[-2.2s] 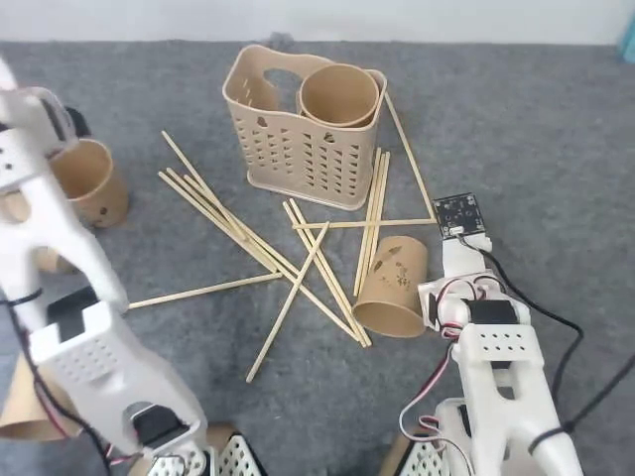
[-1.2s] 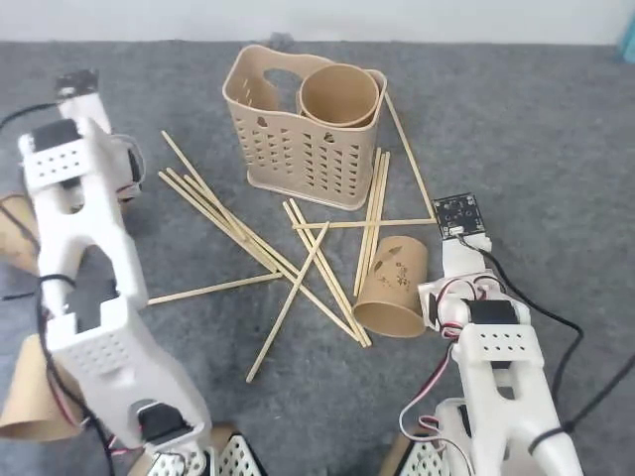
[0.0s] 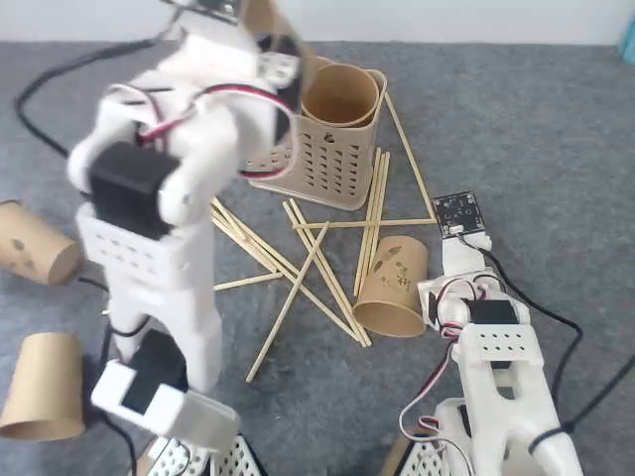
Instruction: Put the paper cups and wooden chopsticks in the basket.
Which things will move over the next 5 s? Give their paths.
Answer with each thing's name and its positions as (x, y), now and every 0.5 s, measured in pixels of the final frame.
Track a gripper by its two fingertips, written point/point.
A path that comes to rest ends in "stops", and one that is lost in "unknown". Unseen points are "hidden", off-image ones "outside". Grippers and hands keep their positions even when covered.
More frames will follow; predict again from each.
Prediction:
brown paper cup: (273, 44) (311, 60) (327, 86) (337, 101) stops
brown paper cup: (44, 389) (44, 389) (44, 389) (44, 389) hidden (46, 392) (29, 402) (11, 389) (6, 384) stops
left gripper: (278, 48)/(290, 40) (338, 63)/(352, 56) (296, 70)/(337, 71) (210, 48)/(296, 61) (8, 248)/(109, 239) (25, 382)/(75, 357) (8, 412)/(29, 394) (1, 403)/(15, 385) outside outside outside

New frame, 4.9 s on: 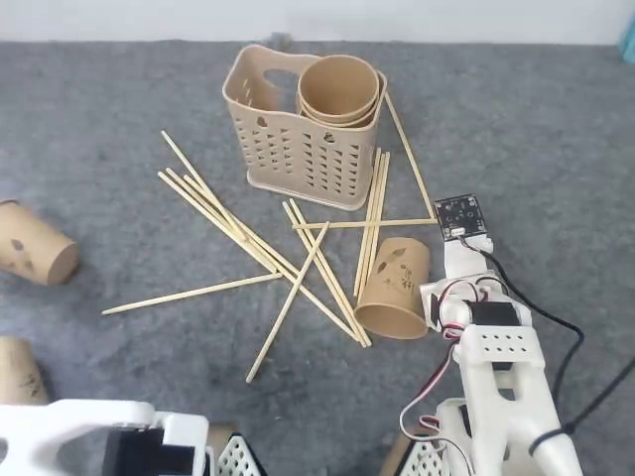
brown paper cup: (7, 387) (2, 369) (1, 350) (1, 341) hidden hidden hidden hidden (252, 48) (298, 45) (296, 52)
left gripper: outside outside outside outside outside outside (0, 256)/(12, 246) (113, 134)/(126, 126) (260, 41)/(273, 34) (318, 44)/(332, 38) (322, 57)/(336, 51)

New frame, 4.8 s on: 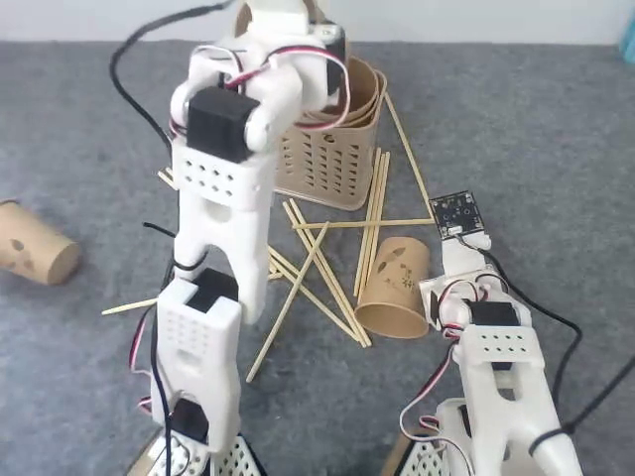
brown paper cup: (289, 48) (307, 59) (324, 69) (331, 83) (337, 95) stops
brown paper cup: (395, 289) (395, 289) (395, 289) (395, 289) (395, 289) (396, 292) (398, 295) (400, 296) (410, 290) (420, 280) (422, 258)
left gripper: (317, 52)/(331, 46) (328, 64)/(342, 59) (338, 77)/(352, 73) (204, 98)/(222, 90) (78, 127)/(99, 115) (81, 229)/(95, 221) (108, 258)/(122, 250) (125, 275)/(138, 267) stops
right gripper: (454, 288)/(443, 290) (454, 288)/(443, 290) (454, 288)/(443, 290) (454, 288)/(443, 290) (454, 288)/(443, 290) (456, 285)/(437, 296) (459, 274)/(423, 308) (446, 274)/(408, 314) (437, 283)/(417, 303) (450, 279)/(438, 286) (458, 257)/(447, 261)

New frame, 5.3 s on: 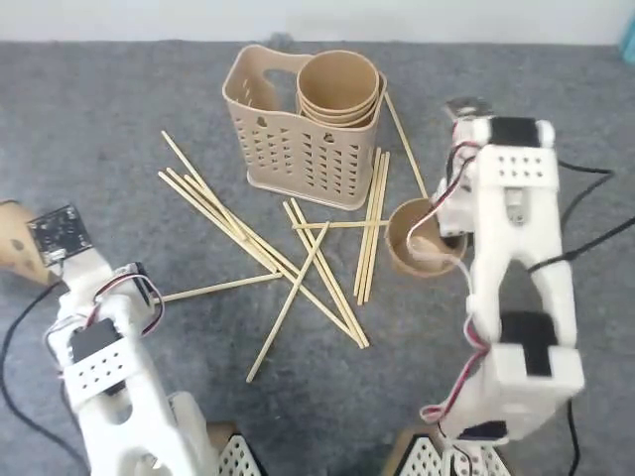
brown paper cup: (426, 238) (460, 164) (383, 65) (346, 86) (350, 79) (350, 79) (350, 79) (346, 83) (341, 87) stops
right gripper: (463, 239)/(451, 241) (498, 159)/(486, 159) (434, 65)/(421, 70) (392, 89)/(380, 93) (404, 83)/(390, 86) (424, 79)/(407, 78) (398, 145)/(384, 150) (397, 165)/(380, 171) (402, 174)/(382, 178) (407, 208)/(388, 213) (414, 283)/(401, 289)

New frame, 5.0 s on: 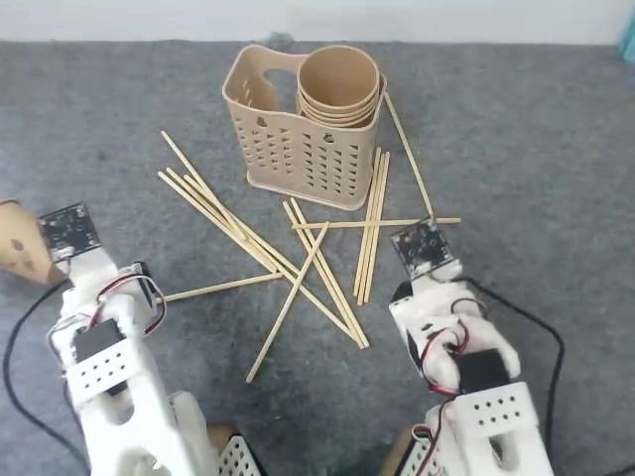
brown paper cup: (29, 243) (29, 243) (29, 243) (30, 244) (37, 249) (52, 260) (64, 271) (75, 283) (77, 277) (77, 277) (69, 248)
left gripper: (130, 272)/(143, 265) (97, 271)/(110, 263) (0, 248)/(4, 236) outside (2, 236)/(1, 211) (13, 249)/(14, 230) (35, 271)/(44, 260) (58, 293)/(73, 291) (22, 283)/(50, 266) (69, 273)/(117, 254) (83, 243)/(114, 235)

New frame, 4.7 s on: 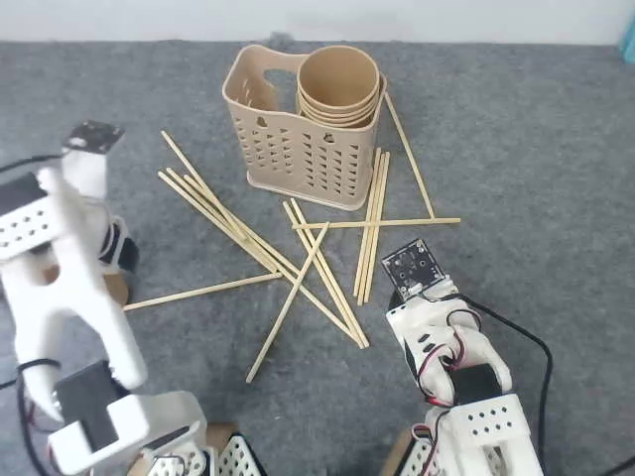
brown paper cup: (79, 275) (62, 230) (71, 171) (193, 71) (299, 32) (310, 51) (320, 64) (330, 75) (338, 84) stops
left gripper: (91, 275)/(132, 266) (77, 221)/(102, 214) (92, 158)/(104, 152) (218, 66)/(231, 58) (308, 25)/(322, 19) (337, 49)/(351, 43) (271, 89)/(286, 82) (182, 133)/(199, 126) (116, 180)/(133, 173) (141, 240)/(156, 234) (147, 266)/(184, 250)
right gripper: (409, 287)/(397, 293) (409, 287)/(397, 293) (409, 287)/(397, 293) (409, 287)/(397, 293) (409, 287)/(397, 293) (409, 287)/(397, 293) (409, 287)/(397, 293) (409, 287)/(397, 293) (412, 284)/(400, 290) (427, 273)/(415, 278) (437, 241)/(424, 245)

